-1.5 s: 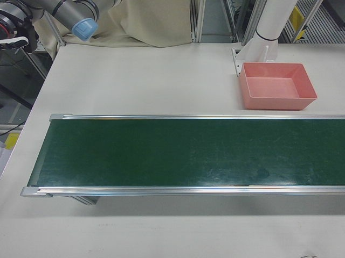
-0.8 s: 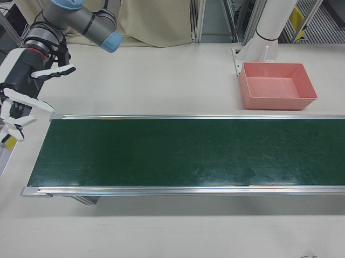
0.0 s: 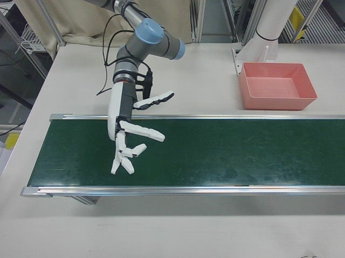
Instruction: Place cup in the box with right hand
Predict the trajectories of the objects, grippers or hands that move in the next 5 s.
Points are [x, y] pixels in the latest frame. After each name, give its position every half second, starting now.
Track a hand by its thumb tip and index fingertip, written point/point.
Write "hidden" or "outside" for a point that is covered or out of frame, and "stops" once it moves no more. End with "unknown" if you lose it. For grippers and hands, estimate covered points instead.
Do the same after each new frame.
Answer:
five-fingered robot hand: [173, 94]/[163, 139] [206, 99]/[198, 142] [239, 105]/[232, 145] [247, 111]/[239, 151] [244, 115]/[236, 156] [235, 119]/[225, 160] [227, 121]/[217, 163] [227, 118]/[217, 160] [229, 115]/[220, 157] [231, 113]/[222, 154] [233, 110]/[224, 152]

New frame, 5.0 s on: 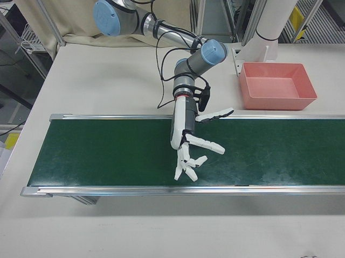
five-fingered robot hand: [233, 110]/[224, 152] [233, 109]/[224, 151] [234, 108]/[224, 150] [231, 109]/[221, 151] [226, 112]/[215, 154] [225, 115]/[214, 156] [226, 117]/[216, 157] [227, 118]/[218, 158] [227, 119]/[217, 159] stops

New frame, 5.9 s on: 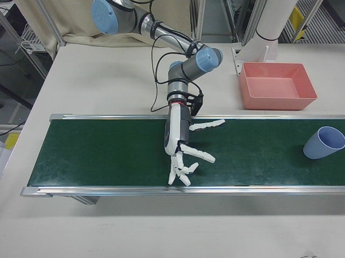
blue plastic cup: [325, 142] [314, 142] [304, 142] [293, 142] [282, 142] [271, 142] [259, 142] [247, 142] [238, 142] [229, 142] [224, 142]
five-fingered robot hand: [224, 121]/[215, 160] [225, 121]/[215, 160] [224, 123]/[215, 160] [220, 136]/[216, 157] [222, 133]/[217, 158] [226, 124]/[217, 159] [227, 125]/[218, 159] [227, 126]/[219, 159] [228, 126]/[219, 159] [228, 125]/[220, 158] [225, 125]/[220, 155]

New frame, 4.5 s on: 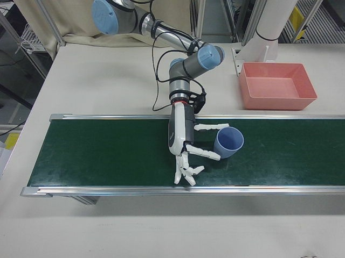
blue plastic cup: [229, 142] [224, 142] [220, 141] [215, 141] [235, 114] [257, 85] [274, 68] [281, 60] [278, 64] [275, 65] [274, 62]
five-fingered robot hand: [229, 125]/[220, 158] [225, 125]/[220, 155] [221, 125]/[219, 152] [218, 124]/[219, 149] [234, 96]/[245, 116] [251, 67]/[273, 82] [269, 51]/[292, 62] [278, 45]/[302, 53] [275, 49]/[297, 59] [275, 48]/[293, 63] [280, 38]/[294, 62]

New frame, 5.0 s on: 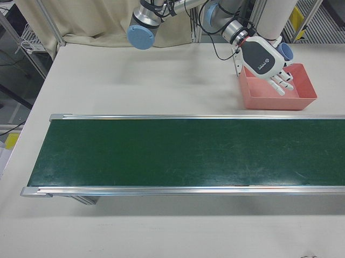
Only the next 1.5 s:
blue plastic cup: [274, 61] [267, 81] [267, 86] [268, 88]
five-fingered robot hand: [281, 38]/[294, 62] [284, 34]/[295, 62] [279, 28]/[292, 58] [274, 24]/[290, 54]

